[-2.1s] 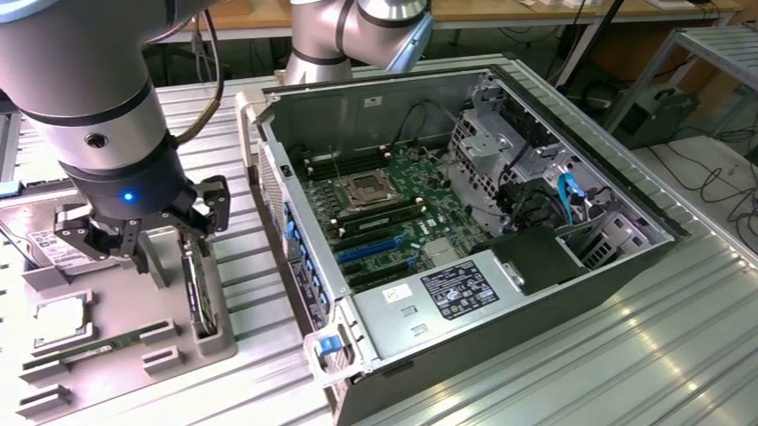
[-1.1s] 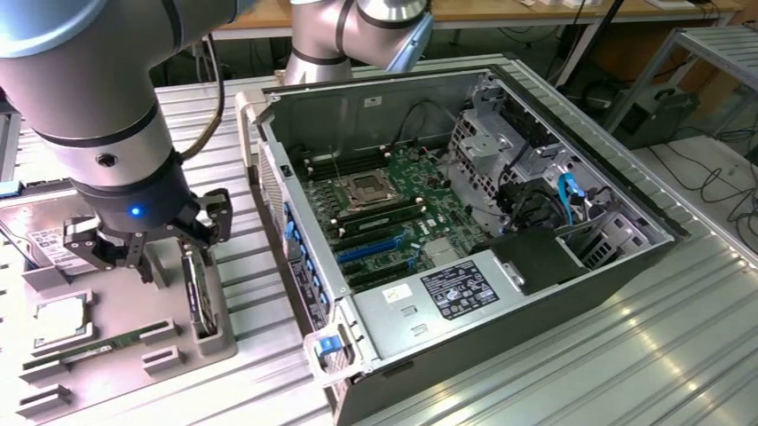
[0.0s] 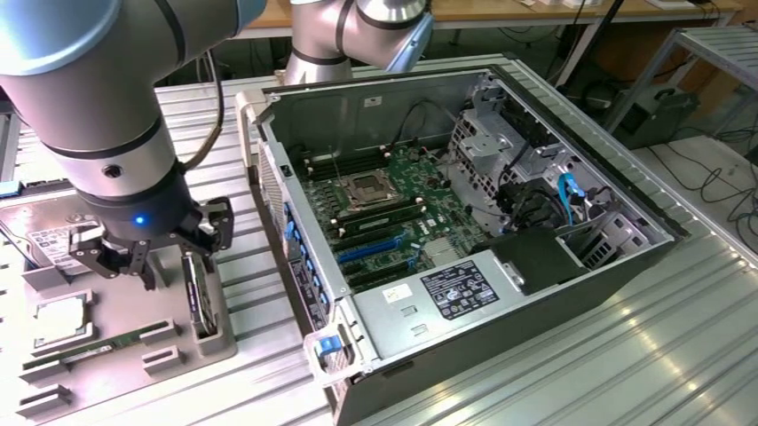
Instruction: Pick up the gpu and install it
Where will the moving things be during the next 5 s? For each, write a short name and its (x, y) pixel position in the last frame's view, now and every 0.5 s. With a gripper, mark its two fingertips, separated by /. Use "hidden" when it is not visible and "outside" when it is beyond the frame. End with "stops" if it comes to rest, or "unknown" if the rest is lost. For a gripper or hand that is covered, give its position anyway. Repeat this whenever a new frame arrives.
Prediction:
gripper: (208, 268)/(155, 283) (209, 274)/(158, 288) (211, 278)/(159, 293) (212, 280)/(161, 295) (213, 283)/(162, 298) (216, 287)/(166, 301) (219, 286)/(169, 299) (220, 285)/(171, 299) (215, 288)/(179, 298) stops

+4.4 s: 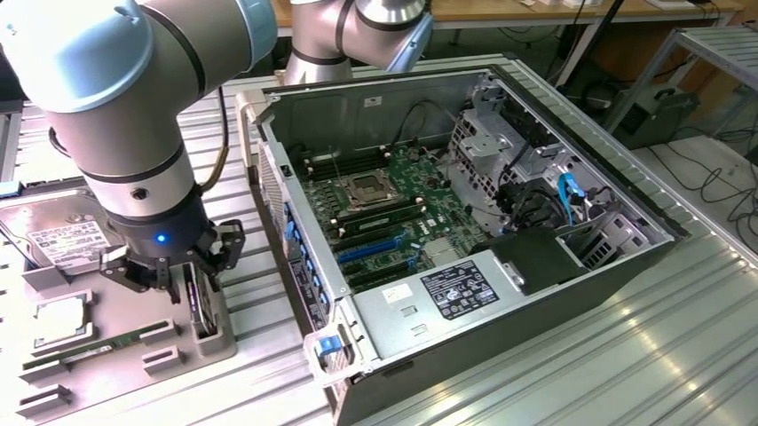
black graphics card: (199, 290) (199, 290) (198, 290) (198, 290) (198, 290) (198, 290) (197, 288) (195, 285) (182, 260) (167, 225) (154, 192)
gripper: (215, 287)/(178, 297) (211, 288)/(183, 296) (211, 288)/(183, 296) (206, 290)/(190, 295) (207, 290)/(191, 294) (207, 290)/(191, 294) (206, 289)/(190, 293) (205, 286)/(189, 290) (199, 269)/(182, 274) (184, 230)/(164, 234) (172, 195)/(149, 200)

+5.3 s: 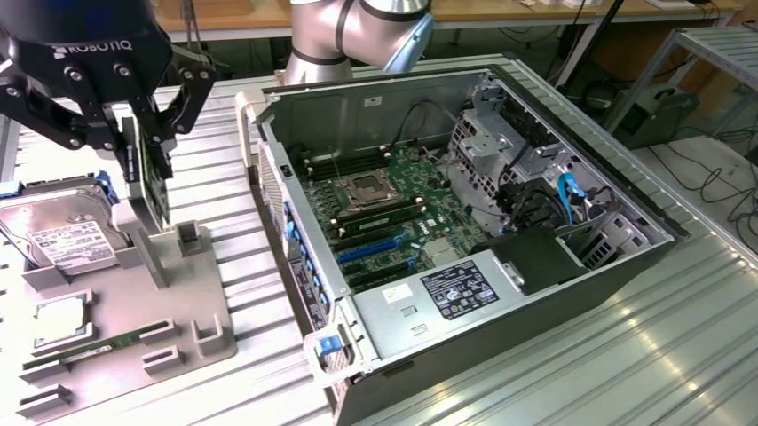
black graphics card: (146, 173) (143, 168) (141, 161) (138, 153) (136, 144) (131, 131) (128, 123) (128, 119) (132, 118) (140, 117) (148, 116)
gripper: (165, 176)/(140, 180) (162, 168)/(137, 173) (161, 164)/(135, 168) (159, 158)/(133, 163) (155, 148)/(129, 153) (150, 135)/(123, 139) (147, 125)/(119, 129) (147, 125)/(119, 129) (150, 125)/(122, 129) (160, 123)/(132, 127) (169, 122)/(143, 126)

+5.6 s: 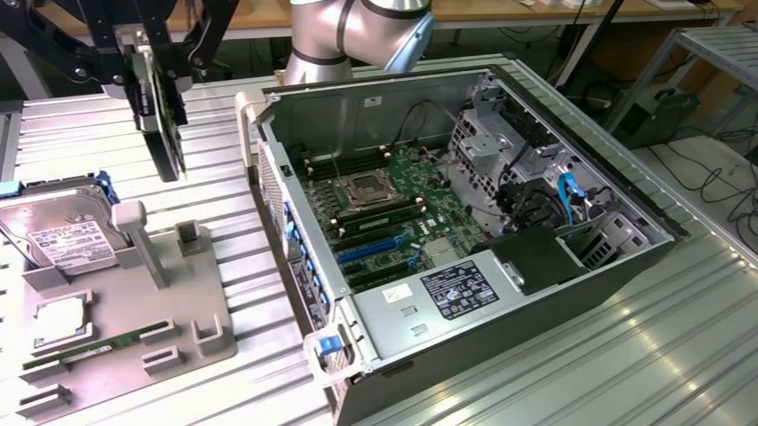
black graphics card: (159, 114) (166, 113) (174, 112) (181, 110) (188, 109) (195, 108) (201, 106) (207, 106) (213, 105) (219, 104) (225, 104)
gripper: (178, 121)/(152, 125) (184, 120)/(158, 124) (190, 119)/(164, 123) (196, 118)/(171, 122) (202, 117)/(176, 121) (208, 117)/(183, 120) (213, 116)/(188, 120) (218, 115)/(193, 119) (223, 114)/(199, 118) (228, 114)/(204, 117) (233, 113)/(209, 117)

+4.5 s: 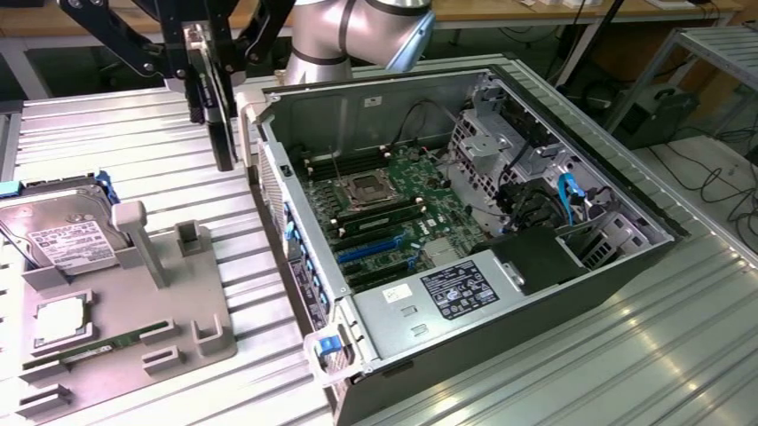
black graphics card: (219, 104) (225, 104) (231, 103) (238, 102) (245, 102) (252, 101) (259, 100) (265, 99) (270, 98) (275, 98) (281, 98)
gripper: (228, 114)/(204, 117) (233, 113)/(209, 117) (239, 112)/(216, 116) (245, 111)/(222, 115) (252, 110)/(229, 114) (258, 110)/(235, 113) (264, 109)/(241, 112) (269, 108)/(247, 111) (274, 107)/(252, 111) (278, 107)/(256, 110) (284, 106)/(262, 109)

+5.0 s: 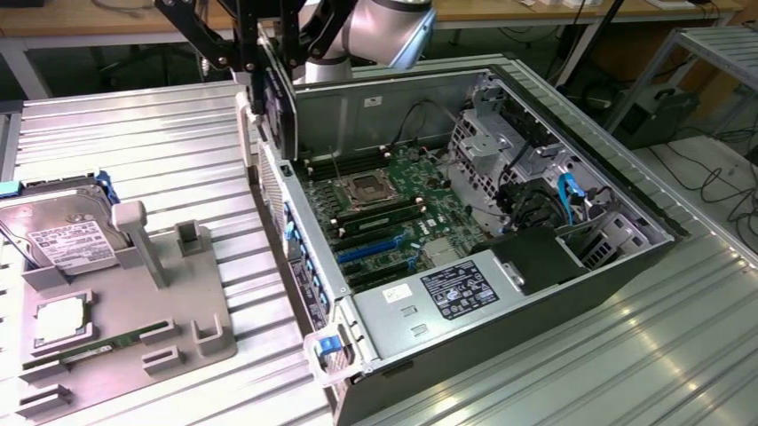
black graphics card: (281, 98) (287, 97) (291, 97) (296, 96) (301, 95) (306, 95) (311, 95) (318, 94) (324, 94) (330, 94) (337, 93)
gripper: (284, 106)/(262, 109) (289, 105)/(267, 109) (293, 105)/(272, 108) (297, 104)/(276, 107) (301, 104)/(280, 107) (305, 103)/(285, 106) (311, 102)/(290, 105) (317, 101)/(297, 104) (323, 101)/(303, 104) (329, 100)/(309, 103) (334, 99)/(314, 102)

